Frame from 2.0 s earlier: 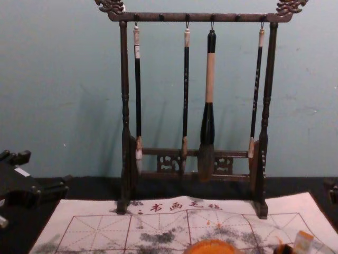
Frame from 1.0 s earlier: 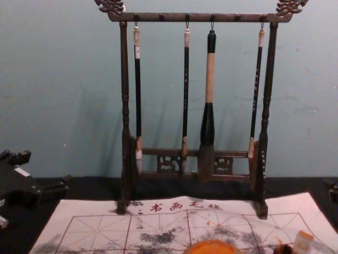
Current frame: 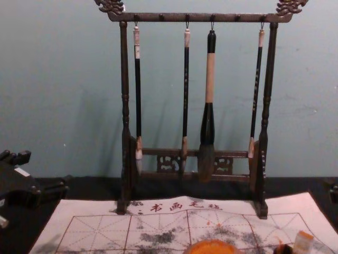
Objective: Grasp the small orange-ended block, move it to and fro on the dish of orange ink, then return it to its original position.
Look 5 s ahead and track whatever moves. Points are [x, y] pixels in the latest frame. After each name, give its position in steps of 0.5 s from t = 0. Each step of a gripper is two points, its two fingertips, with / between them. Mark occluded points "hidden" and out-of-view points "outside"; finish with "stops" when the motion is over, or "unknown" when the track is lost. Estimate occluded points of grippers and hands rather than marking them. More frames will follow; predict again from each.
robot's right gripper: [329, 182]/outside [329, 177]/outside [311, 187]/outside [294, 238]/[324, 210] [291, 251]/[320, 226] [291, 253]/[321, 230] [291, 252]/[318, 231] [298, 246]/[312, 236] [307, 242]/[310, 240] [307, 243]/[310, 240] [303, 241]/[306, 238]

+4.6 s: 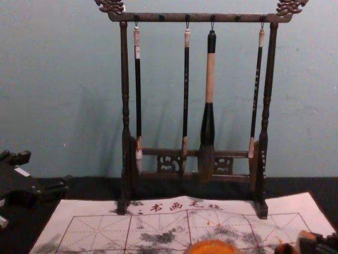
small orange-ended block: [303, 247] [301, 246] [301, 242] [297, 214] [280, 210] [254, 222] [234, 234] [221, 242] [212, 242] [210, 239] [214, 237]
robot's right gripper: [306, 242]/[310, 240] [303, 240]/[307, 237] [305, 233]/[309, 231] [308, 200]/[311, 198] [286, 185]/[288, 182] [252, 204]/[255, 200] [235, 229]/[237, 224] [218, 234]/[221, 229] [209, 236]/[211, 231] [206, 230]/[208, 226] [211, 225]/[214, 221]

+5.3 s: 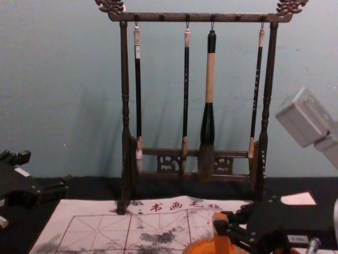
small orange-ended block: [222, 237] [231, 239] [230, 242] [225, 245] [215, 244] [205, 242] [209, 235] [222, 238] [232, 246] [218, 247] [208, 246]
robot's right gripper: [220, 223]/[223, 219] [230, 226]/[232, 222] [231, 234]/[234, 230] [225, 240]/[227, 235] [212, 239]/[214, 234] [203, 233]/[205, 228] [208, 221]/[211, 217] [222, 226]/[224, 222] [232, 239]/[234, 234] [219, 244]/[222, 239] [204, 241]/[206, 237]

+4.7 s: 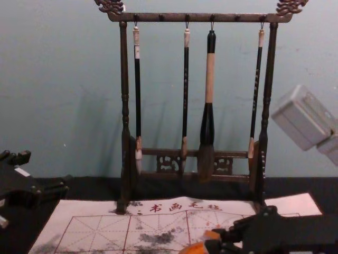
small orange-ended block: [213, 248] [204, 245] [209, 238] [223, 238] [225, 244] [214, 245] [207, 241] [225, 223] [254, 204] [271, 215] [288, 225]
robot's right gripper: [211, 243]/[214, 238] [201, 239]/[204, 234] [206, 225]/[209, 221] [224, 224]/[227, 220] [226, 238]/[228, 233] [211, 245]/[213, 240] [203, 233]/[206, 229] [222, 210]/[225, 206] [263, 185]/[267, 183] [306, 198]/[309, 195] [312, 218]/[315, 215]

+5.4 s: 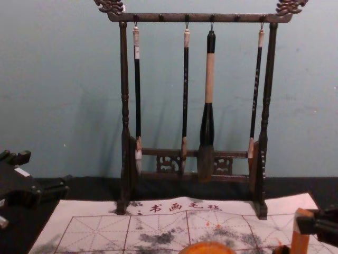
small orange-ended block: [301, 233] [290, 239] [286, 245] [286, 246] [286, 246] [287, 247] [288, 249] stops
robot's right gripper: [303, 220]/[306, 217] [291, 228]/[294, 225] [286, 239]/[289, 235] [285, 240]/[287, 237] [285, 240]/[288, 237] [282, 244]/[289, 235] [275, 251]/[292, 228] outside/[296, 223] [267, 224]/[295, 197] [304, 183]/outside [321, 229]/outside

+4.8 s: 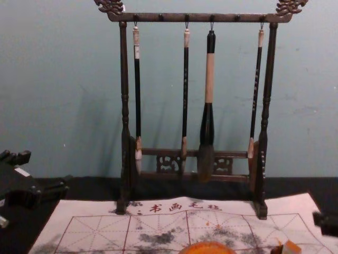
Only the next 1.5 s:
robot's right gripper: [318, 214]/outside [321, 228]/outside [320, 226]/outside [320, 225]/outside

